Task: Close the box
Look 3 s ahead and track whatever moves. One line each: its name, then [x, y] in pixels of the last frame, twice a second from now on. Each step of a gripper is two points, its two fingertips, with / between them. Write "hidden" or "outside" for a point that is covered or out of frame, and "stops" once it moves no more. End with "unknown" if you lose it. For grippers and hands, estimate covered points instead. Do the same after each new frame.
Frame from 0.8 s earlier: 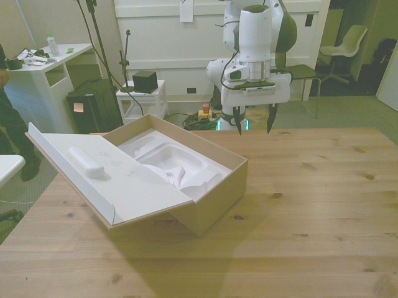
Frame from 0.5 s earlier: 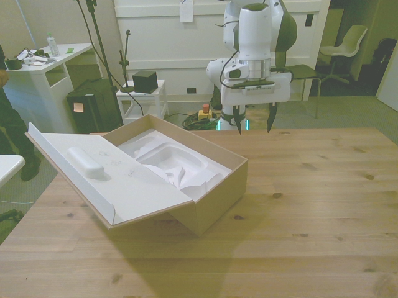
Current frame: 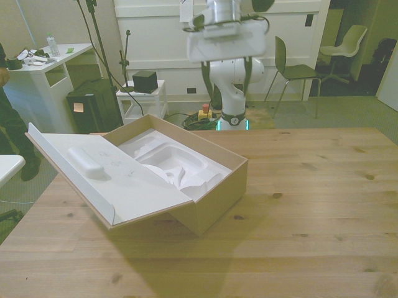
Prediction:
hinged cardboard box lid: [107, 176] [107, 176] [107, 176] [107, 176] [107, 176] [131, 156] [159, 133]
gripper: [221, 100]/[250, 98] [128, 60]/[156, 56] [32, 79]/[47, 84] outside [13, 145]/[24, 157] [56, 157]/[74, 162] [206, 128]/[242, 118]

